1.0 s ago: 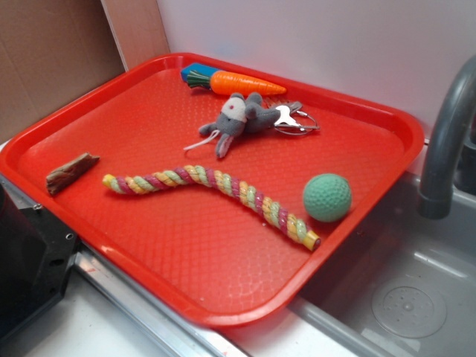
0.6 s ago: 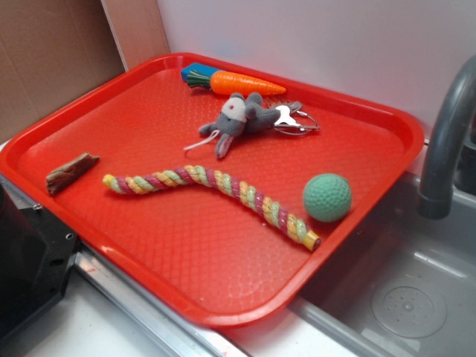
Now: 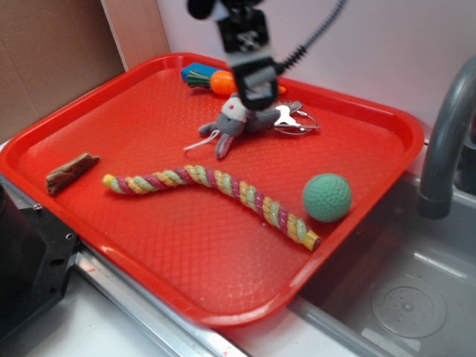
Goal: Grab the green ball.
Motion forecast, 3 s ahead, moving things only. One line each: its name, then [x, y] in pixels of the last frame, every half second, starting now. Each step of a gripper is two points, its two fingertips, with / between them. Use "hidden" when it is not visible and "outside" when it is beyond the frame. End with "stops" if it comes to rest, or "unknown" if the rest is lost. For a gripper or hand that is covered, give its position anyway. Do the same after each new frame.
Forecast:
green dimpled ball: [327, 198] [327, 198] [327, 198] [327, 198] [327, 198] [314, 170] [213, 79]
black robot gripper: [261, 105]/[253, 52] [254, 149]/[270, 87] [269, 169]/[289, 105] [311, 212]/[332, 151] [317, 227]/[334, 176] [313, 202]/[320, 162] [222, 100]/[210, 71]

